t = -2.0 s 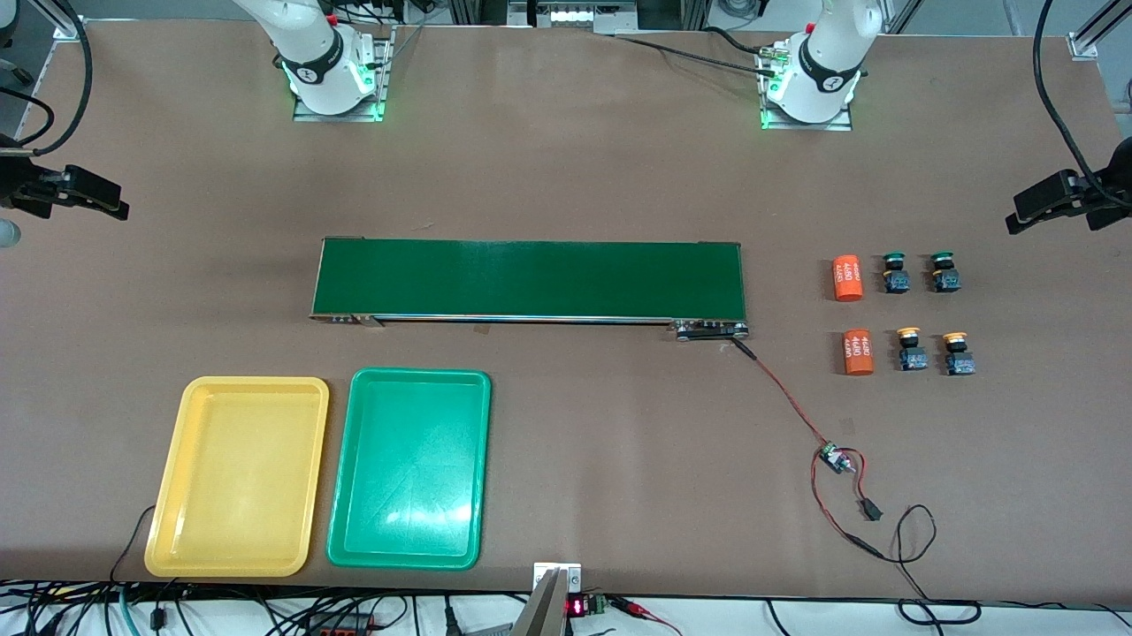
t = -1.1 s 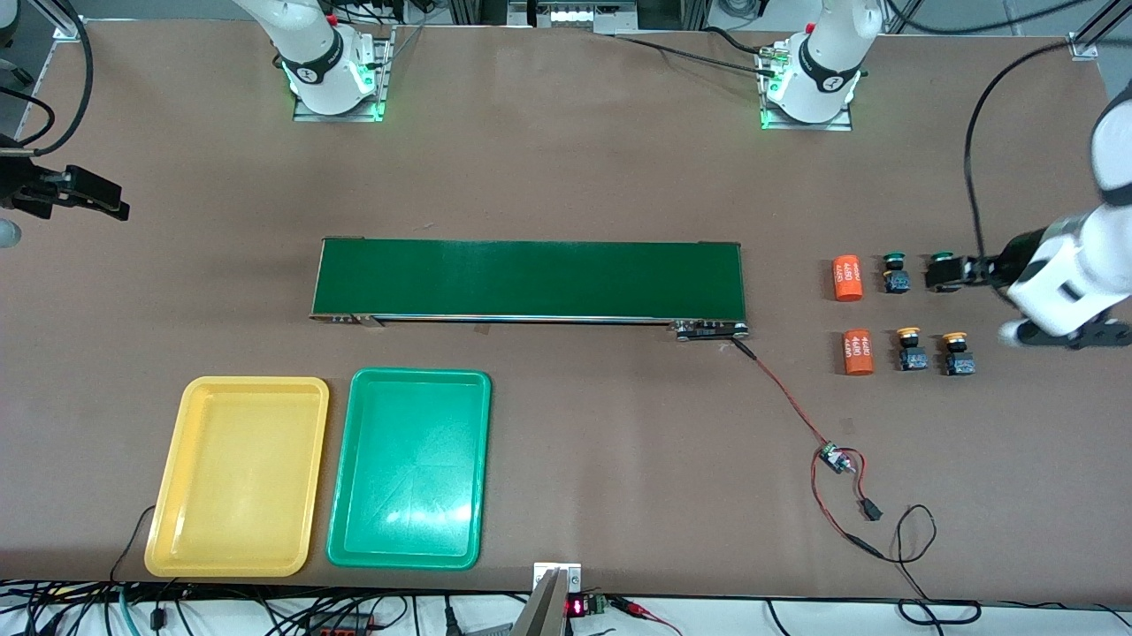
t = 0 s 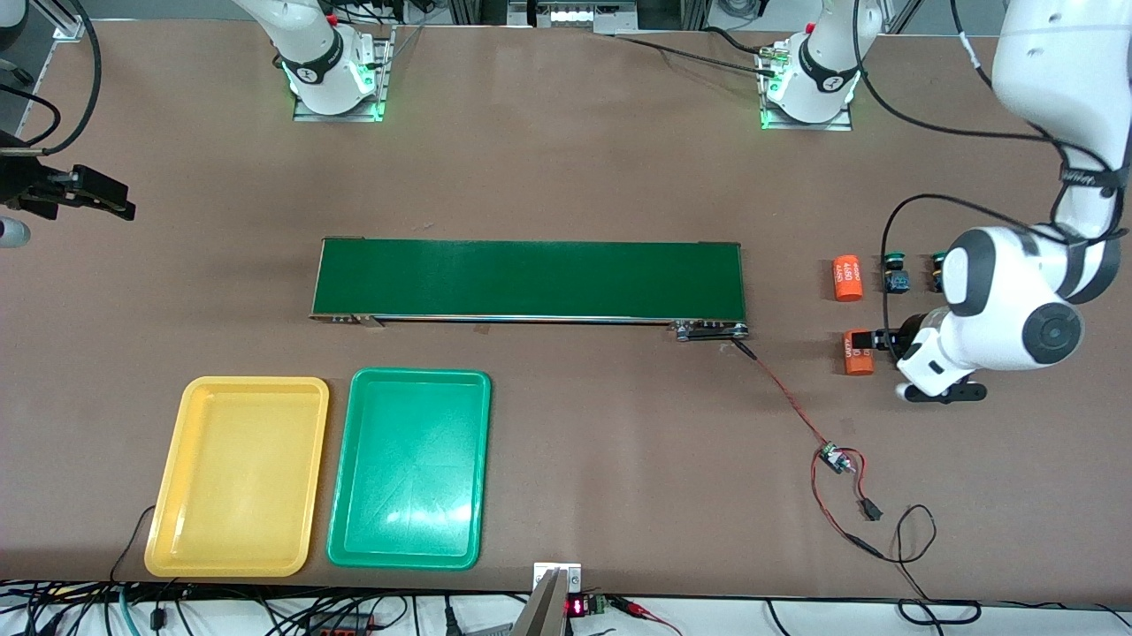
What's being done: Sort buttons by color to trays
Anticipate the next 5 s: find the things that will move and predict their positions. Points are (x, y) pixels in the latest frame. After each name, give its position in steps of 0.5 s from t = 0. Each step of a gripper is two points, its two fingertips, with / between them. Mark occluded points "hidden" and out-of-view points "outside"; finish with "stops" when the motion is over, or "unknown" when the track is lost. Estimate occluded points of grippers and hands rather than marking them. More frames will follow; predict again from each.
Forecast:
orange cylinder: (858, 352) (858, 352) (856, 351) (816, 327) (776, 304) (728, 281) (707, 270) (702, 277) (695, 277) (685, 277) (675, 277)
robot's left gripper: (856, 341)/(904, 339) (836, 347)/(880, 346) (844, 347)/(867, 347) (838, 326)/(862, 336) (793, 285)/(805, 308) (734, 261)/(738, 287) (716, 246)/(717, 271) (711, 260)/(712, 285) (747, 271)/(757, 322) (879, 309)/(912, 354) (884, 327)/(933, 339)
robot's right gripper: (59, 213)/(129, 214) (56, 212)/(127, 214) (56, 213)/(127, 214) (57, 214)/(128, 215) (62, 219)/(133, 220) (68, 231)/(137, 232) (66, 240)/(136, 240) (61, 239)/(132, 240) stops

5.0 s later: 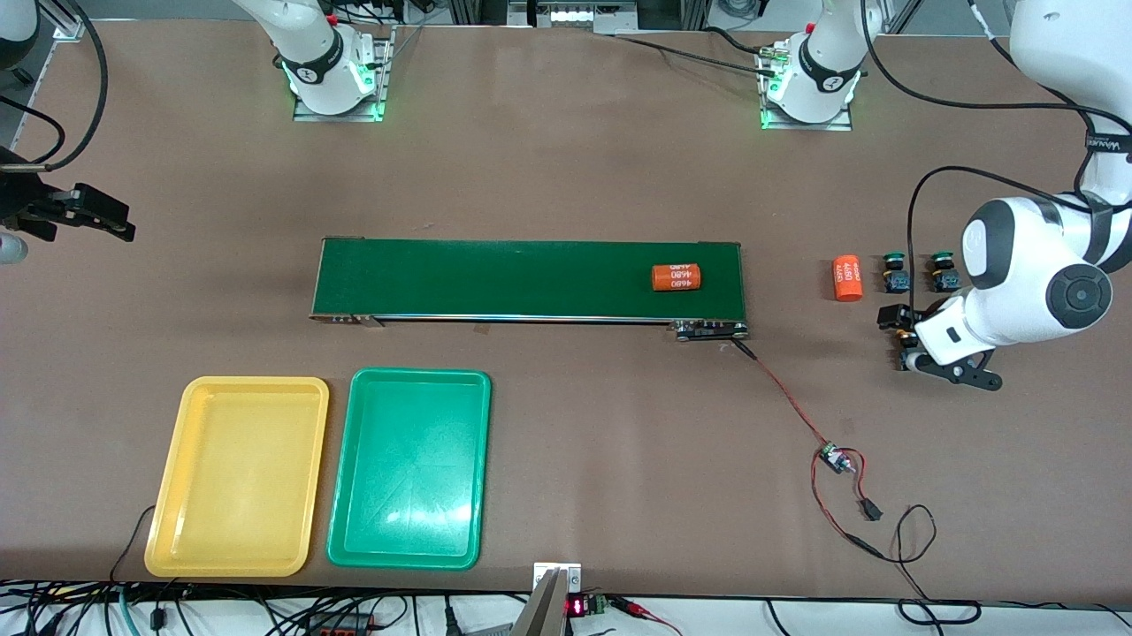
orange cylinder: (676, 277) (665, 277) (654, 277) (643, 277) (633, 277) (623, 277) (613, 276) (602, 276) (592, 276) (582, 276) (571, 276)
yellow push button: (913, 350) (913, 350) (913, 350) (913, 350) (907, 336) hidden hidden hidden hidden (692, 286) (684, 286)
robot's left gripper: (883, 325)/(933, 339) (898, 346)/(946, 351) (896, 356)/(942, 360) (888, 356)/(926, 360) (898, 353)/(918, 356) (860, 307)/(882, 312) (772, 288)/(793, 291) (708, 289)/(729, 290) (691, 295)/(711, 296) (681, 298)/(719, 299) (776, 324)/(825, 314)

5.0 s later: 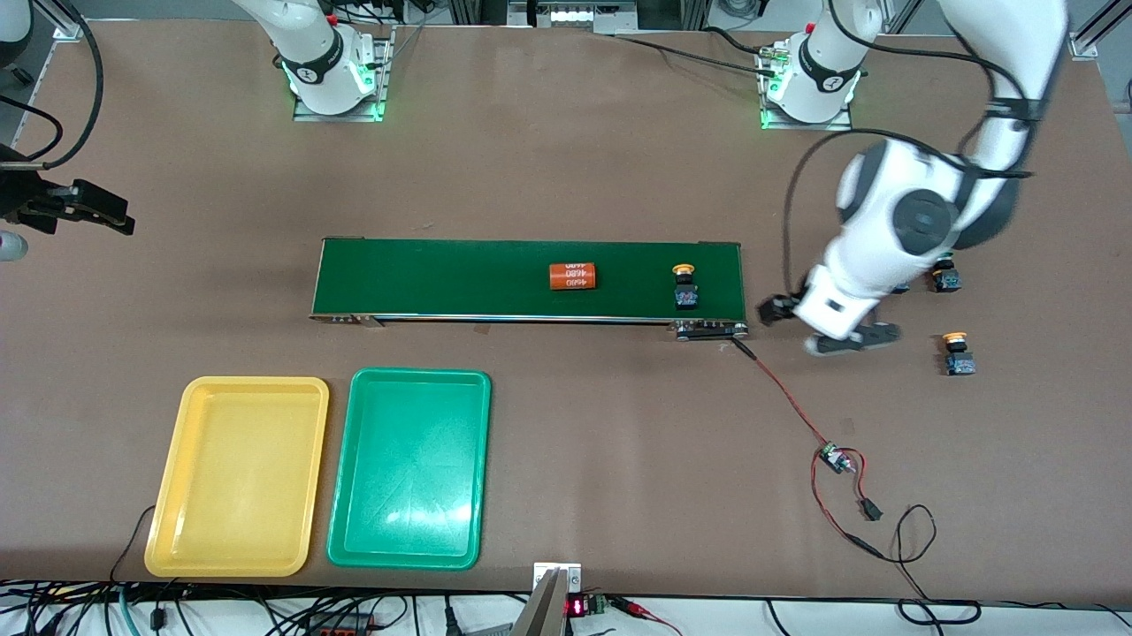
orange cylinder: (571, 276) (561, 276) (551, 276) (541, 276) (530, 275) (520, 274) (510, 274) (500, 274) (489, 274) (479, 274) (468, 274)
yellow push button: (685, 286) (674, 286) (664, 286) (654, 286) (643, 286) (633, 286) (623, 286) (613, 286) (602, 286) (592, 286) (582, 285)
yellow push button: (959, 353) (959, 353) (959, 353) (959, 353) (959, 353) (959, 353) (955, 355) (951, 353) (870, 333) (821, 325) hidden
robot's left gripper: (767, 321)/(817, 312) (849, 341)/(896, 329) (895, 347)/(942, 337) (928, 343)/(972, 334) (932, 344)/(975, 338) (930, 348)/(971, 345) (939, 348)/(954, 348) (937, 340)/(953, 343) (862, 321)/(878, 328) (761, 300)/(777, 308) (687, 270)/(704, 275)

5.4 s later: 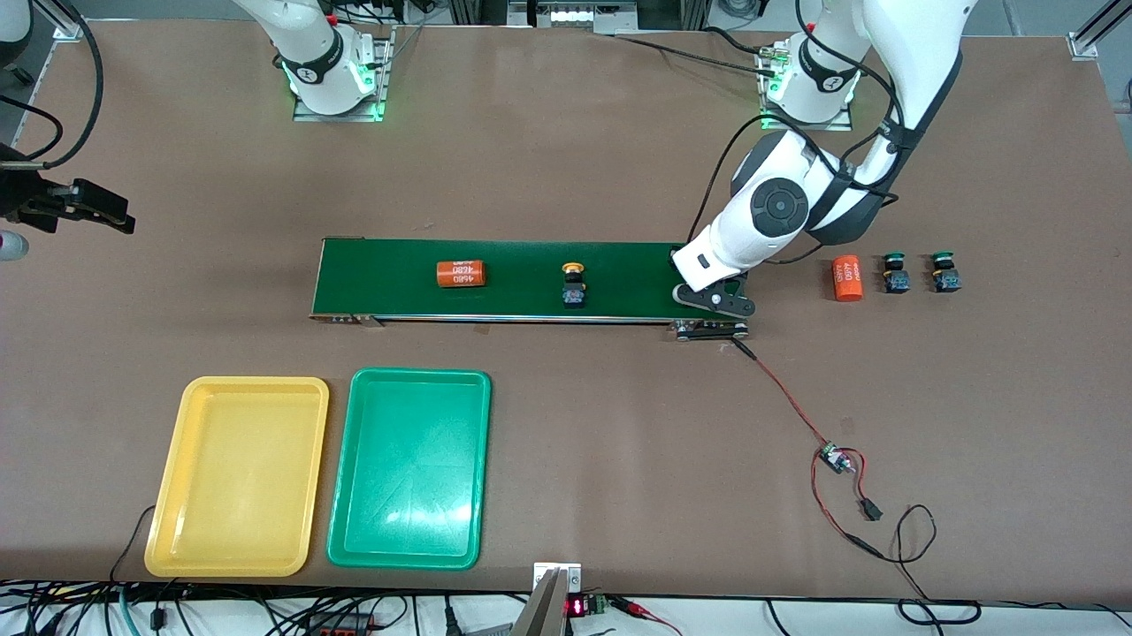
orange cylinder: (460, 274) (450, 274) (440, 274) (430, 272) (420, 272) (409, 272) (398, 272) (388, 272) (380, 272) (369, 272) (358, 272)
orange cylinder: (847, 277) (847, 277) (847, 277) (847, 277) (847, 277) (847, 277) (847, 277) (847, 279) (822, 288) (783, 287) (745, 283)
yellow push button: (573, 284) (563, 284) (553, 284) (543, 284) (533, 284) (523, 284) (511, 284) (501, 284) (491, 284) (482, 284) (472, 284)
yellow push button: hidden hidden (684, 281) (674, 281) (662, 281) (652, 281) (641, 280) (630, 279) (622, 279) (612, 279) (601, 279)
robot's left gripper: (683, 274)/(700, 278) (682, 272)/(702, 276) (714, 298)/(763, 301) (802, 316)/(849, 310) (844, 308)/(889, 305) (830, 283)/(873, 283) (832, 277)/(874, 278) (829, 276)/(853, 277) (814, 285)/(838, 290) (783, 284)/(805, 300) (749, 272)/(763, 294)
robot's right gripper: (58, 226)/(129, 227) (58, 226)/(129, 227) (58, 226)/(129, 227) (59, 227)/(130, 228) (68, 229)/(138, 229) (82, 231)/(149, 230) (91, 236)/(157, 234) (127, 242)/(192, 237) (288, 265)/(346, 258) (376, 303)/(427, 302) (444, 301)/(491, 304)

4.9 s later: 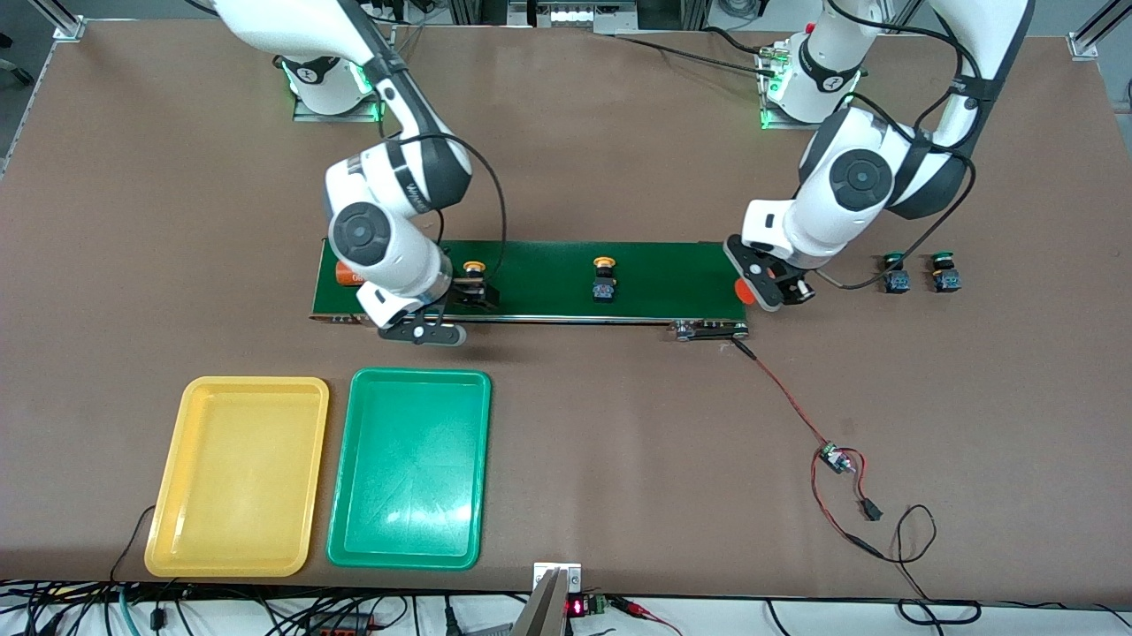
orange cylinder: (361, 272) (350, 272) (340, 272) (330, 272) (321, 272) (304, 276) (288, 294) (274, 311) (274, 311) (274, 311) hidden
orange cylinder: (750, 284) (725, 277) (705, 271) (700, 272) (695, 274) (682, 276) (672, 276) (662, 276) (652, 276) (641, 276) (631, 276)
yellow push button: (474, 284) (463, 284) (436, 295) (342, 352) (247, 408) (228, 420) stops
yellow push button: (603, 279) (593, 279) (584, 279) (573, 279) (563, 279) (552, 279) (542, 278) (532, 277) (521, 277) (500, 282) (450, 298)
robot's left gripper: (755, 273)/(771, 295) (721, 263)/(726, 287) (713, 261)/(714, 285) (706, 261)/(706, 285) (703, 256)/(704, 296) (730, 277)/(736, 325) (827, 307)/(848, 355) (869, 299)/(907, 338) (895, 298)/(944, 312) (887, 283)/(932, 292) (872, 275)/(915, 283)
robot's right gripper: (436, 302)/(484, 305) (445, 294)/(483, 296) (441, 292)/(461, 293) (317, 343)/(339, 347) (240, 410)/(261, 413) (222, 424)/(245, 426) (201, 421)/(251, 424) (262, 356)/(315, 359) (406, 306)/(459, 316) (477, 287)/(526, 297) (487, 288)/(511, 293)

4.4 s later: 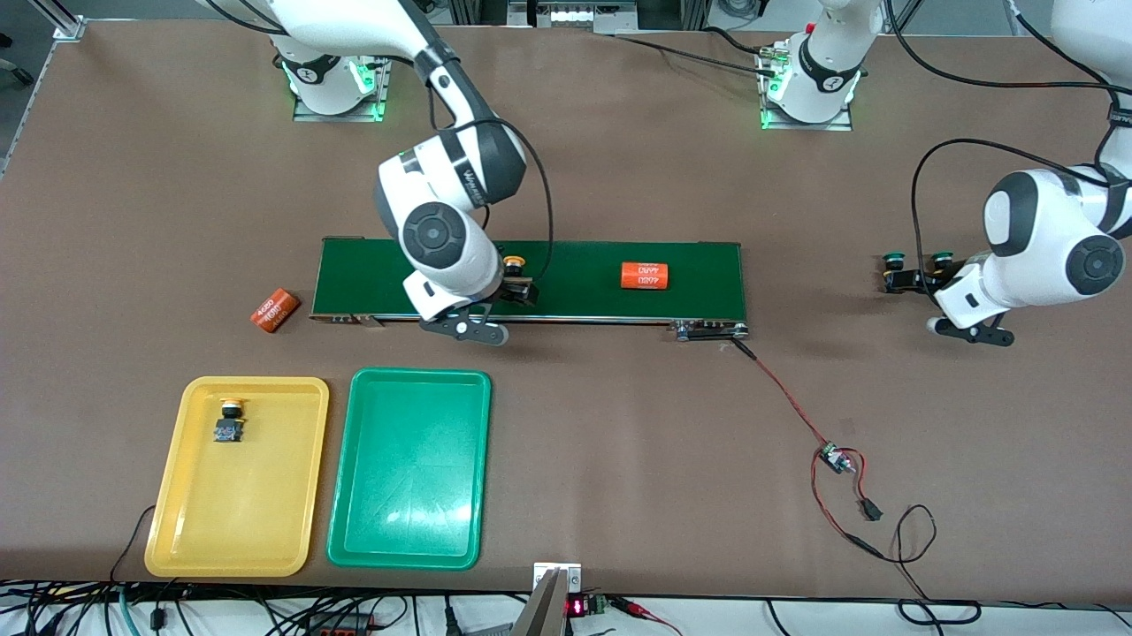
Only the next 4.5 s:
orange cylinder: (644, 276) (634, 276) (624, 276) (614, 276) (605, 276) (596, 276) (586, 275) (575, 274) (564, 274) (553, 274)
yellow push button: (513, 277) (463, 293) (413, 309) (360, 333) (294, 406) (275, 424) stops
green push button: (895, 272) (895, 272) (895, 272) (893, 273) (877, 282) (819, 279) (778, 276) hidden hidden (688, 270)
robot's left gripper: (895, 287)/(941, 296) (872, 277)/(915, 285) (873, 268)/(914, 274) (873, 266)/(894, 269) (868, 272)/(884, 276) (820, 279)/(837, 284) (741, 260)/(758, 264) (708, 256)/(724, 260) (693, 259)/(708, 263) (682, 260)/(706, 267)
robot's right gripper: (469, 289)/(519, 299) (484, 287)/(517, 294) (469, 298)/(489, 301) (333, 351)/(355, 354) (263, 428)/(285, 430) (259, 437)/(281, 437) (250, 435)/(291, 434) (238, 429)/(289, 427) (210, 373)/(262, 371) (166, 303)/(227, 300)

